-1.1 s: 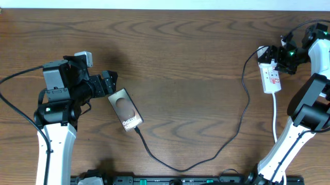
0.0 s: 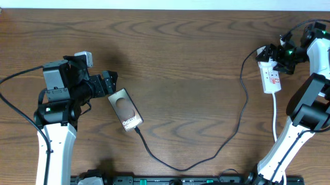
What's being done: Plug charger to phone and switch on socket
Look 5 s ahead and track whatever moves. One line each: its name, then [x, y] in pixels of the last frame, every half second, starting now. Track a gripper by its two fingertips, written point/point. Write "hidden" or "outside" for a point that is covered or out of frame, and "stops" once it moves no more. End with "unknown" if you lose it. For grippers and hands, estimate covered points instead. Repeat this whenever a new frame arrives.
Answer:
robot's left gripper: [94, 77]/[116, 74] [94, 77]/[116, 74] [94, 77]/[116, 74] [94, 77]/[116, 74] [94, 77]/[116, 74] [94, 77]/[116, 74] [84, 91]/[108, 88] [75, 88]/[104, 91] [79, 98]/[107, 99] [82, 104]/[108, 105] [82, 104]/[108, 105]
robot's right gripper: [257, 59]/[273, 68] [273, 69]/[293, 81] [292, 53]/[316, 66] [300, 32]/[326, 47] [302, 29]/outside stops

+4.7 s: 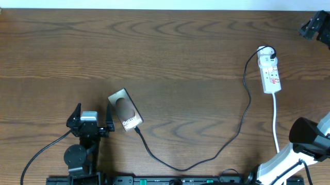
robot's left gripper: [82, 104]/[108, 105] [82, 104]/[108, 105] [82, 104]/[108, 105] [82, 104]/[108, 105] [81, 104]/[108, 105] [81, 104]/[107, 105] [81, 104]/[107, 105] [81, 104]/[107, 105] [81, 104]/[107, 105] [85, 104]/[111, 106] [90, 103]/[115, 106]
robot's right gripper: [302, 29]/outside [302, 29]/outside [302, 29]/outside [305, 23]/outside [241, 17]/[267, 20] [236, 70]/[262, 70] [239, 98]/[268, 96] [241, 104]/[270, 105] stops

